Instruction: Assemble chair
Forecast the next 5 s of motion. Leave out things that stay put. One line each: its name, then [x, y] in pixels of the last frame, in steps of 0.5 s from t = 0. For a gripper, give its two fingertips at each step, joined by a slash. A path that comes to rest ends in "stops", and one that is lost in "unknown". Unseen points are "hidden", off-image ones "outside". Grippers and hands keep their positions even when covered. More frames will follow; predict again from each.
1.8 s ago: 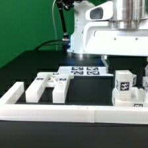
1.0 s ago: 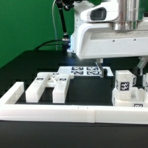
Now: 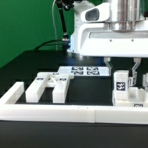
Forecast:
gripper: [116, 75]/[129, 76] [120, 75]/[130, 77] [123, 75]/[131, 77] [116, 74]/[139, 78] [112, 75]/[140, 77] [109, 77]/[137, 76] [111, 77]/[133, 76] [116, 77]/[128, 76] [117, 77]/[130, 77] [119, 76]/[131, 78] [119, 76]/[132, 78]

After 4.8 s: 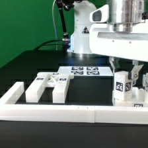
gripper: [120, 76]/[130, 78] [114, 75]/[137, 79] [112, 75]/[141, 78] [110, 76]/[138, 76] [110, 78]/[133, 76] [117, 78]/[127, 77] [116, 77]/[128, 77] [117, 77]/[129, 78] [118, 77]/[128, 79] [110, 76]/[137, 79] [108, 77]/[137, 78]

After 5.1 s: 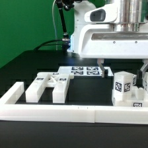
gripper: [108, 77]/[137, 78] [110, 78]/[135, 77] [115, 78]/[129, 77] [117, 78]/[128, 78] [116, 77]/[129, 78] [117, 77]/[129, 78] [114, 76]/[134, 79] [108, 76]/[137, 79] [106, 77]/[135, 78] [111, 79]/[136, 78] [115, 79]/[130, 78]

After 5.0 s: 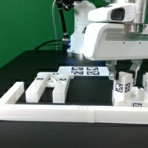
white chair leg: [123, 86] [121, 86] [119, 86] [116, 87] [116, 87] [117, 88] [117, 88] [117, 88] [121, 89] [123, 90] [123, 90]
white chair seat: [133, 97] [132, 98] [132, 98] [130, 98] [130, 99] [130, 99] [131, 99] [131, 99] [133, 100] stops
white chair leg: [146, 86] [146, 87] [146, 88] [145, 90] [145, 90] [145, 90] [145, 90] [145, 90] [147, 92] stops
gripper: [115, 79]/[130, 78] [118, 78]/[129, 78] [116, 77]/[129, 78] [111, 77]/[123, 78] [104, 74]/[131, 78] [109, 71]/[138, 74] [112, 72]/[140, 74] [111, 73]/[140, 74] [114, 74]/[143, 74] [117, 76]/[146, 75] [113, 69]/[143, 69]

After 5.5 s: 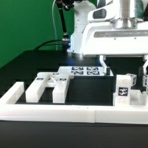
white chair leg: [123, 90] [123, 90] [123, 90] [123, 90] [124, 90] [125, 76] [126, 59] [121, 63] [113, 70] [107, 82] [102, 90]
white chair seat: [134, 100] [134, 100] [134, 100] [134, 100] [133, 100] [133, 88] [133, 73] [131, 72] [125, 70] [118, 74] [114, 78]
white chair leg: [147, 92] [147, 92] [147, 92] [147, 92] [147, 91] hidden hidden [146, 62] [143, 70] [136, 82] [129, 91]
gripper: [110, 75]/[139, 75] [108, 87]/[135, 88] [108, 94]/[135, 95] [105, 96]/[132, 98] [111, 98]/[124, 98] [113, 89]/[127, 90] [113, 67]/[127, 67] [109, 66]/[123, 66] [105, 61]/[118, 61] [99, 63]/[112, 64] [95, 65]/[108, 66]

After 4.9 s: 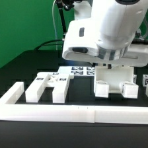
white chair leg: [102, 89] [101, 93] [102, 96] [102, 96] [102, 96] [102, 96] [102, 96] [102, 96] [102, 96] [101, 96] [100, 95]
white chair seat: [114, 77] [113, 81] [112, 80] stops
white chair leg: [129, 90] [128, 94] [127, 96] [128, 96] [128, 96] [128, 96] [128, 96] [128, 96] [127, 96] [127, 96] [126, 96]
gripper: [95, 65]/[108, 66] [95, 69]/[107, 70] [89, 69]/[111, 71] [87, 69]/[112, 71] [86, 70]/[110, 72] [84, 71]/[111, 73] [79, 62]/[107, 64] [63, 60]/[89, 60] [60, 60]/[86, 61] [52, 70]/[77, 71] [53, 80]/[77, 81]

